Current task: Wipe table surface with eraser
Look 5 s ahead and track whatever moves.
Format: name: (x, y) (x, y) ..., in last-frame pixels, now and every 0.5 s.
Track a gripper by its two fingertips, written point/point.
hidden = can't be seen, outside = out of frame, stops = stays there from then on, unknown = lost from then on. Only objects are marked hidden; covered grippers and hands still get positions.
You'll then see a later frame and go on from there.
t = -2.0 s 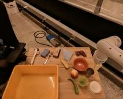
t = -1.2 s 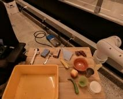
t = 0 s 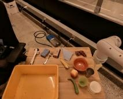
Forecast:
robot's right gripper: (95, 70)/(92, 58) (97, 65)/(93, 54) (91, 57)/(84, 48) (91, 57)/(84, 48) (83, 54)/(75, 45) (74, 49)/(66, 42) (74, 49)/(66, 42) (71, 45)/(63, 39) (66, 47)/(58, 43) (60, 51)/(52, 47) (60, 51)/(52, 48)

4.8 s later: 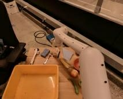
wooden eraser with black felt: (57, 53) (57, 53) (57, 53) (57, 54) (57, 54) (58, 55) (60, 54) (58, 53) (57, 54) (59, 56) (61, 55)
robot's right gripper: (60, 51)/(52, 48) (60, 53)/(52, 49) (61, 55)/(53, 51) (60, 55)/(52, 52) (58, 55)/(53, 54) (58, 55)/(57, 55) (59, 55)/(59, 54) (57, 53)/(56, 53) (55, 55)/(55, 54) (58, 57)/(57, 56) (60, 55)/(59, 55)

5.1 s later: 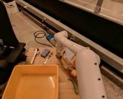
wooden eraser with black felt: (61, 55) (58, 54) (58, 56) (60, 55) (59, 52) (57, 55) (61, 55) (60, 53) (57, 53) stops
robot's right gripper: (59, 55)/(58, 54) (55, 54)/(55, 53) (56, 56)/(55, 56) (59, 55)/(58, 54) (58, 53)/(57, 52) (55, 55)/(54, 55) (59, 56)/(58, 56) (59, 52)/(58, 52) (55, 54)/(54, 53) (56, 57)/(55, 56) (59, 55)/(58, 54)

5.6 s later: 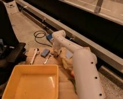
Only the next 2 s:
wooden eraser with black felt: (57, 53) (59, 54) (61, 55) (59, 54) (57, 53)
robot's right gripper: (56, 53)/(55, 53) (56, 55)/(55, 55) (59, 56)/(58, 55) (58, 53)/(57, 52) (56, 54)/(55, 54)

